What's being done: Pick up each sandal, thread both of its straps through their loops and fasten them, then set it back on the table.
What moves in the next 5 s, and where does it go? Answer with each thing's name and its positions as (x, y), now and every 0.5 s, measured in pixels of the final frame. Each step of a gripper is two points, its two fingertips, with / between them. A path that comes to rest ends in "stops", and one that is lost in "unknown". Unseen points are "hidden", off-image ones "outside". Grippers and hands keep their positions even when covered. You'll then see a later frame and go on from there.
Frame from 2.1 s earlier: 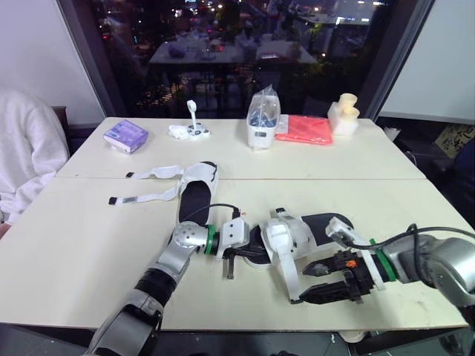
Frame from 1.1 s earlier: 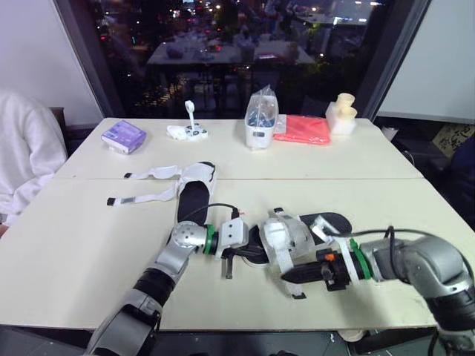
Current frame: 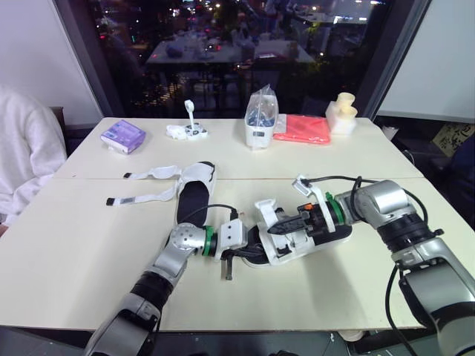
right gripper: (267, 231)/(270, 230) (269, 240)/(272, 238) (273, 254)/(278, 241) (285, 264)/(291, 239) (295, 263)/(298, 243) (286, 269)/(295, 249) (277, 275)/(292, 255) (279, 269)/(289, 258) (280, 271)/(285, 267) (277, 271)/(282, 268) (274, 266)/(281, 260)

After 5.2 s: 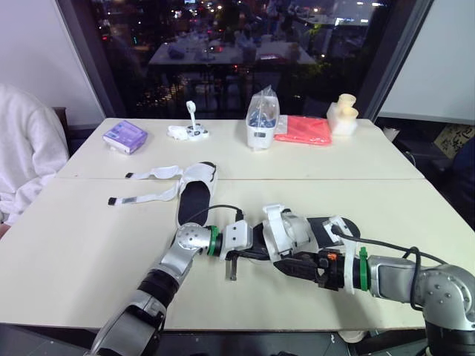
right gripper: (273, 263)/(281, 257) (275, 259)/(280, 255) (280, 268)/(283, 267) (287, 298)/(289, 295) (294, 305)/(296, 302) (298, 278)/(300, 276) (289, 241)/(292, 239) (281, 232)/(284, 229) (271, 227)/(277, 220) (260, 222)/(269, 214) (258, 222)/(261, 220)

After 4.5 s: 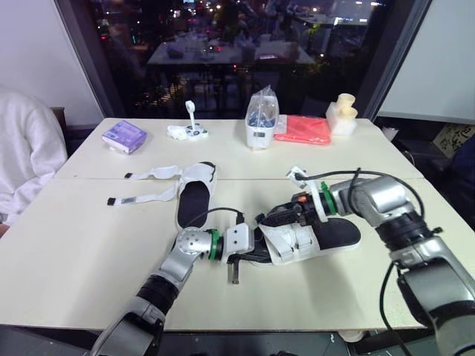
left gripper: (272, 256)/(270, 260) (271, 256)/(269, 260) (270, 255)/(269, 260) (269, 255)/(268, 260) (269, 255)/(268, 260) (269, 255)/(267, 260) (270, 257)/(269, 261) (273, 258)/(272, 263) (270, 258)/(268, 262) (260, 244)/(256, 248) (247, 230)/(244, 233)
right gripper: (260, 222)/(269, 214) (258, 222)/(261, 220) (258, 214)/(260, 211) (259, 207)/(262, 205) (267, 205)/(270, 203) (268, 207)/(271, 205) (267, 214)/(275, 203) (274, 199)/(287, 182) (315, 186)/(315, 206) (293, 199)/(303, 215) (274, 221)/(283, 229)

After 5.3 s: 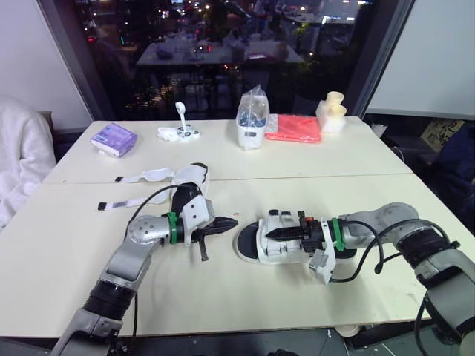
white sandal with black sole: (293, 241) (347, 189) (341, 204) (342, 203) (344, 203) (346, 204) (349, 206) (351, 207) (353, 208) stops
white sandal with black sole: (191, 194) (191, 194) (191, 194) (191, 194) (191, 194) (191, 194) (191, 194) (195, 197) (213, 209) (231, 221) (243, 232)
left gripper: (238, 222)/(237, 224) (236, 211)/(235, 214) (236, 207)/(235, 209) (233, 202)/(232, 204) (220, 186)/(219, 190) (208, 171)/(206, 178) (207, 169)/(206, 178) (211, 170)/(209, 181) (232, 187)/(229, 198) (253, 203)/(248, 215) (267, 220)/(261, 231)
right gripper: (266, 235)/(272, 238) (324, 154)/(326, 163) (329, 170)/(330, 179) (329, 186)/(334, 186) (318, 224)/(330, 197) (295, 235)/(311, 205) (281, 232)/(297, 203) (274, 228)/(290, 200) (292, 219)/(309, 192) (309, 210)/(328, 185) (319, 205)/(340, 181)

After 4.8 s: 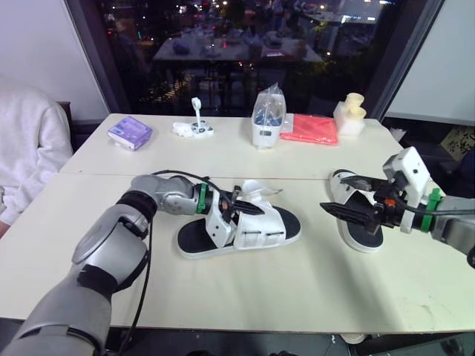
white sandal with black sole: (355, 208) (355, 208) (355, 208) (352, 207) (348, 206) stops
white sandal with black sole: (241, 228) (246, 237) (247, 242) (244, 241) (241, 240) (239, 239) stops
left gripper: (265, 213)/(260, 225) (269, 231)/(263, 240) (272, 226)/(260, 241) (255, 214)/(245, 225) (238, 202)/(231, 208) (226, 193)/(220, 197) (234, 195)/(222, 208) (246, 195)/(232, 211) (245, 186)/(233, 204) (238, 168)/(228, 189) (244, 167)/(237, 183)
right gripper: (319, 204)/(340, 180) (318, 207)/(340, 182) (314, 210)/(335, 185) (305, 223)/(320, 208) (296, 236)/(304, 231) (288, 246)/(290, 250) (281, 247)/(282, 252) (278, 246)/(278, 251) stops

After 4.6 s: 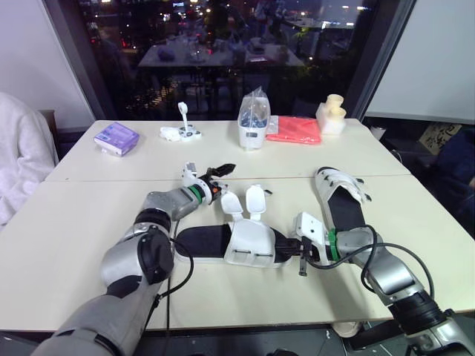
left gripper: (236, 165)/(227, 186) (246, 167)/(239, 182) (256, 170)/(252, 179) (266, 172)/(264, 175) (253, 233)/(240, 251) (235, 242)/(215, 277) (232, 273)/(221, 275) (234, 293)/(232, 272) (238, 282)/(236, 273) (243, 263)/(241, 262) (249, 231)/(247, 232)

